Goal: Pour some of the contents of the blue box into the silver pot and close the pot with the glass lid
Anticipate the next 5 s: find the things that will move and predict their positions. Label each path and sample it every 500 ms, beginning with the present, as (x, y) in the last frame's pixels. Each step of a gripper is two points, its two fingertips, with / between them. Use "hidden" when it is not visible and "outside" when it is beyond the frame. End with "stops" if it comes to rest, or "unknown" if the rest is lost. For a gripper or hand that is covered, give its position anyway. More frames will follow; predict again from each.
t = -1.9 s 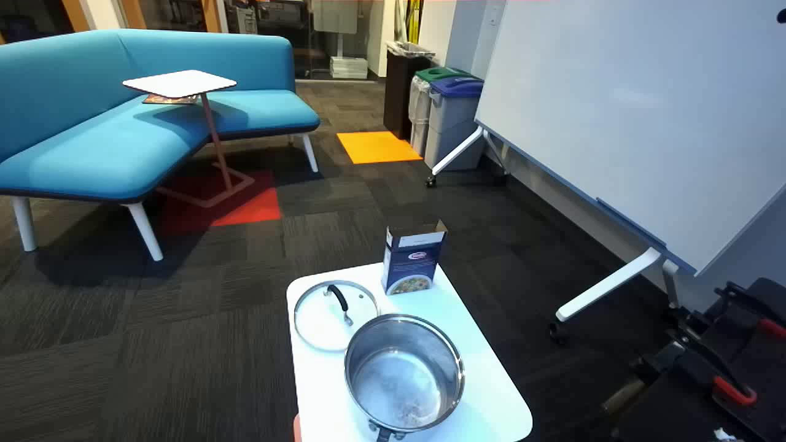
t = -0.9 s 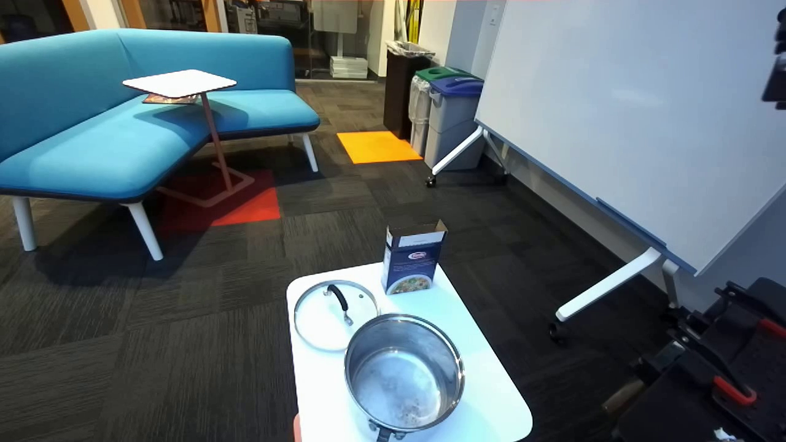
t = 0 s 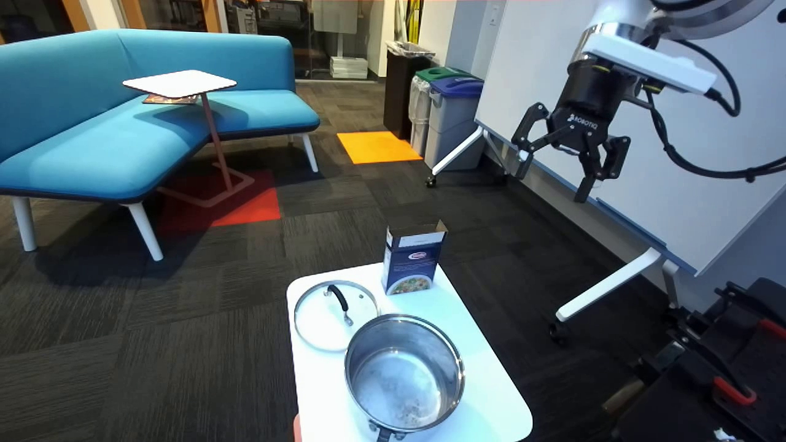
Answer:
gripper: (576, 200)/(522, 179) (567, 205)/(512, 184) (537, 226)/(488, 201) (501, 254)/(468, 225) (486, 269)/(463, 239) (458, 277)/(442, 248) (444, 277)/(431, 249) (436, 282)/(423, 253) (431, 285)/(417, 257) (428, 287)/(414, 259) (420, 281)/(412, 267)

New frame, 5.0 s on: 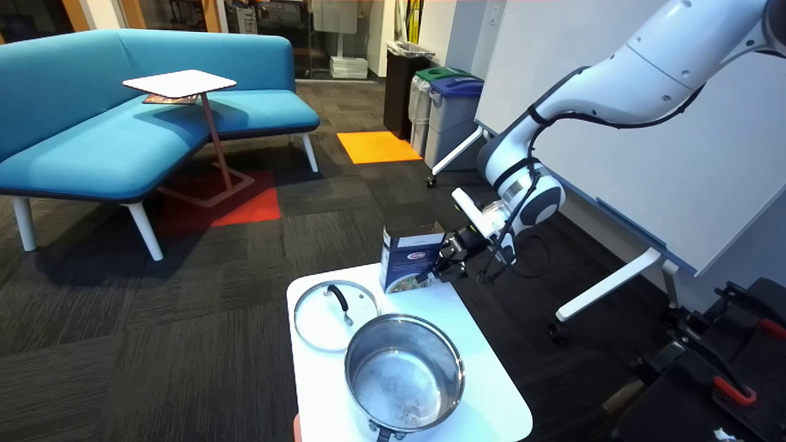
blue pasta box: (410, 259) (413, 254) (441, 250) (481, 245) (491, 244) (491, 244) (478, 264) (461, 274) (454, 283) (451, 302) (453, 313)
gripper: (420, 281)/(412, 267) (419, 277)/(412, 263) (451, 264)/(439, 251) (495, 261)/(476, 250) (504, 263)/(480, 252) (502, 263)/(477, 251) (498, 279)/(473, 268) (493, 285)/(469, 274) (486, 285)/(466, 272) (488, 293)/(468, 279) (491, 298)/(470, 284)

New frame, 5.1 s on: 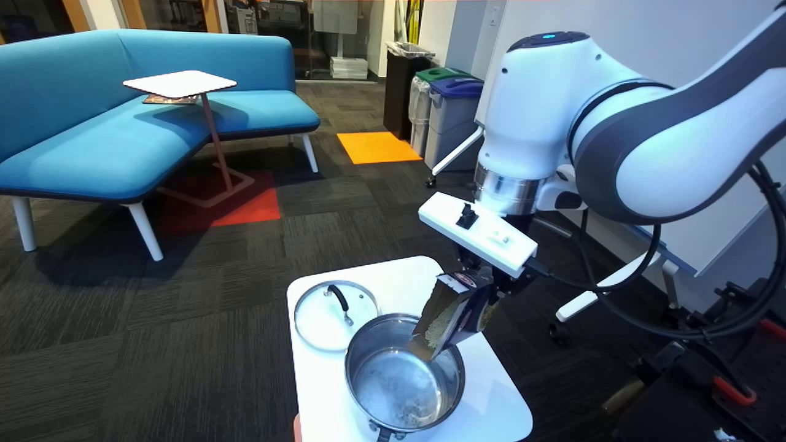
blue pasta box: (453, 314) (441, 312) (442, 311) (443, 313) (441, 313) (440, 306) (438, 300) stops
gripper: (491, 299)/(470, 285) (479, 297)/(459, 283) (483, 291)/(463, 278) (482, 290)/(462, 276) (480, 294)/(460, 279) (476, 297)/(458, 281) (474, 284)/(457, 268) stops

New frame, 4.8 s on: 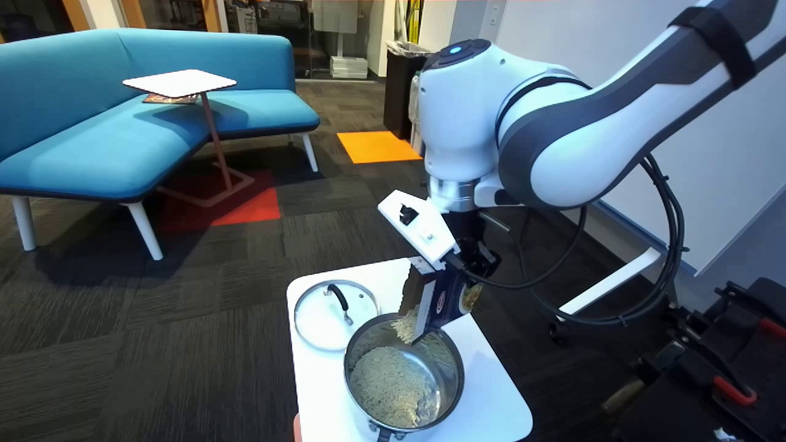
blue pasta box: (437, 298) (433, 291) (438, 292) (440, 288) (442, 284) (435, 273) (429, 269) (422, 275) (416, 281) (411, 284) (406, 282)
gripper: (470, 284)/(455, 270) (466, 286)/(451, 272) (476, 292)/(461, 277) (477, 289)/(463, 274) (475, 284)/(462, 268) (466, 274)/(453, 257) (457, 271)/(444, 255) (447, 275)/(435, 259) (436, 287)/(423, 271) (431, 297)/(418, 281) (421, 301)/(410, 289)

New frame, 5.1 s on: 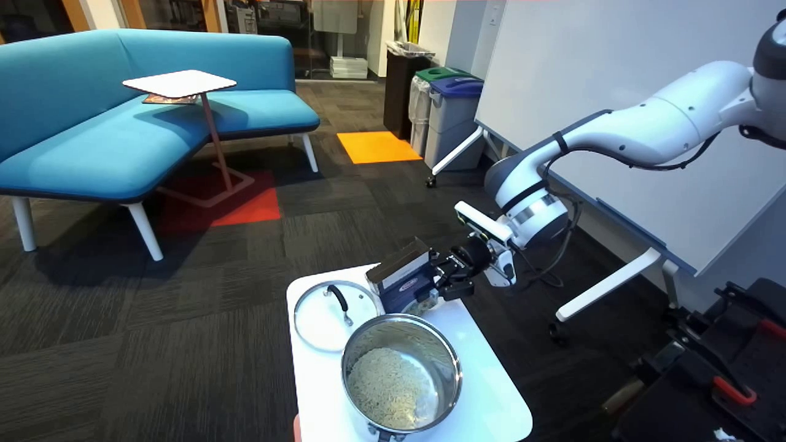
gripper: (420, 301)/(408, 289) (419, 308)/(405, 287) (443, 308)/(418, 278) (478, 294)/(447, 264) (517, 285)/(483, 252) (542, 284)/(505, 251) (546, 268)/(511, 236) (557, 205)/(521, 183) (536, 168)/(498, 156) (522, 158)/(483, 148) (488, 136)/(450, 130)

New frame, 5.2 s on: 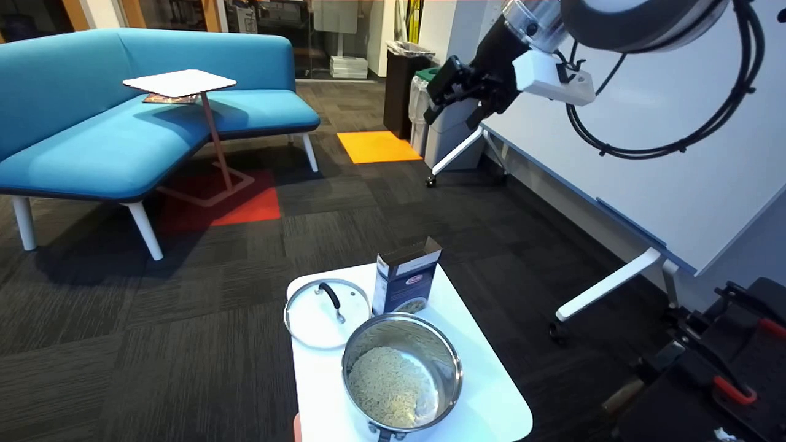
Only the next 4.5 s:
gripper: (469, 124)/(431, 120) (427, 140)/(390, 145) (404, 164)/(371, 179) (399, 162)/(366, 180) (371, 185)/(341, 211) (346, 217)/(319, 246) (336, 248)/(309, 279) (336, 268)/(311, 299) (337, 274)/(312, 305) (339, 277)/(314, 308)

